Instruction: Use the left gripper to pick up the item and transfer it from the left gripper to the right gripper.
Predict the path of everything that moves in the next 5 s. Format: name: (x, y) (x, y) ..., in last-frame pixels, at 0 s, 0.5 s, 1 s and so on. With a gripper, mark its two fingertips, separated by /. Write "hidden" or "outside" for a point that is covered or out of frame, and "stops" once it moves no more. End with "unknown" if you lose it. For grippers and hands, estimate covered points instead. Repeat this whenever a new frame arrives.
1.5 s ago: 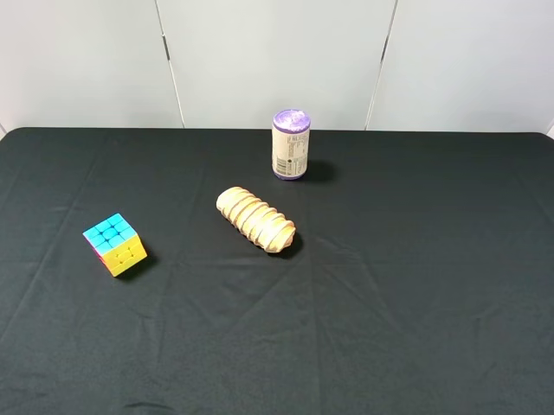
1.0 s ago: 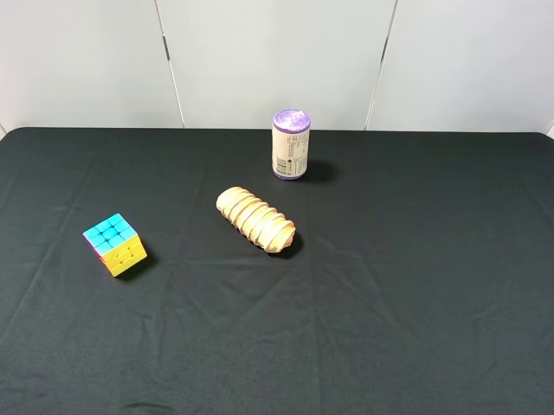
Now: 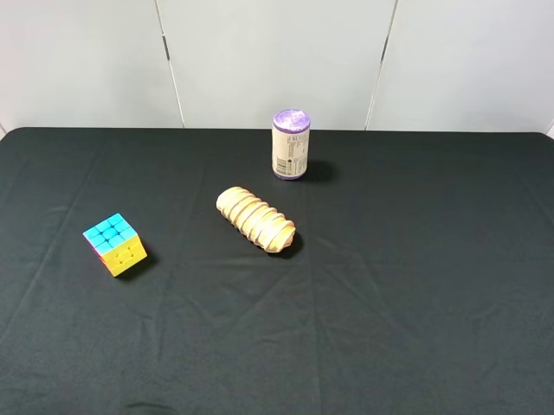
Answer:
Rubik's cube: (115, 245) (115, 245) (115, 245) (115, 245) (115, 245) (115, 243) (115, 240) (121, 230) (134, 209) (161, 186) (199, 165)
left gripper: outside outside (89, 236)/(57, 201) (120, 261)/(90, 223) (131, 271)/(101, 232) (133, 268)/(105, 233) (129, 259)/(106, 231) (134, 244)/(111, 220) (152, 221)/(123, 199) (185, 193)/(148, 178) (224, 165)/(183, 162)

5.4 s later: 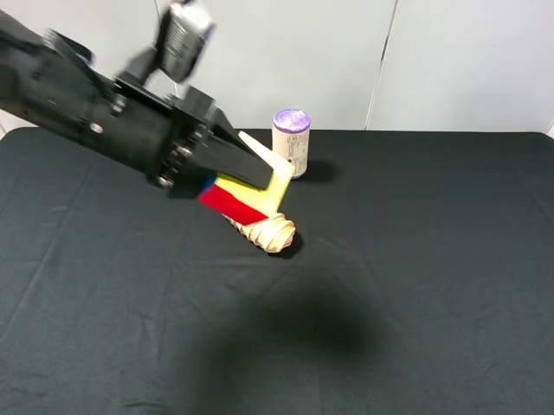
Rubik's cube: (246, 179) (298, 185) (299, 182) stops
left gripper: (269, 180)/(227, 183) (323, 183)/(277, 192) (325, 181)/(279, 189) (325, 176)/(279, 186) (325, 176)/(279, 186) (325, 176)/(279, 186) (325, 177)/(279, 186) (325, 178)/(278, 187) (328, 172)/(272, 192) (327, 167)/(265, 195) (312, 156)/(252, 191)
right gripper: outside (497, 265)/(550, 199) (432, 219)/(484, 136) (340, 214)/(382, 121) (293, 217)/(333, 121) (263, 231)/(302, 133) (255, 229)/(292, 135) (267, 208)/(296, 153) stops

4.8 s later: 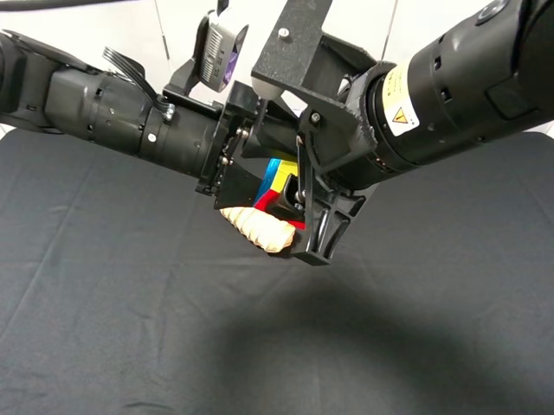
Rubik's cube: (300, 181) (300, 181) (300, 181) (300, 181) (299, 181) (299, 181) (298, 181) (298, 182) (340, 179) (405, 176) (432, 190)
left gripper: (327, 164)/(261, 197) (295, 146)/(241, 184) (251, 128)/(208, 169) outside outside outside outside outside outside outside outside
right gripper: (267, 209)/(296, 155) (267, 209)/(296, 155) (267, 209)/(296, 155) (266, 209)/(296, 155) (264, 208)/(297, 155) (263, 208)/(300, 155) (263, 207)/(302, 155) (262, 207)/(303, 156) (306, 198)/(346, 156) (375, 186)/(413, 156) (405, 194)/(441, 173)

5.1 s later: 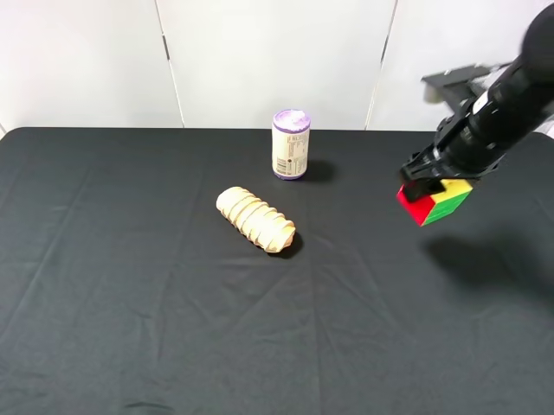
Rubik's cube: (435, 193) (409, 231) (407, 229) stops
right gripper: (409, 196)/(444, 177) (387, 233)/(421, 216) (380, 235)/(426, 212) (379, 231)/(432, 203) (409, 191)/(472, 164) (475, 221)/(538, 192) outside outside outside outside outside

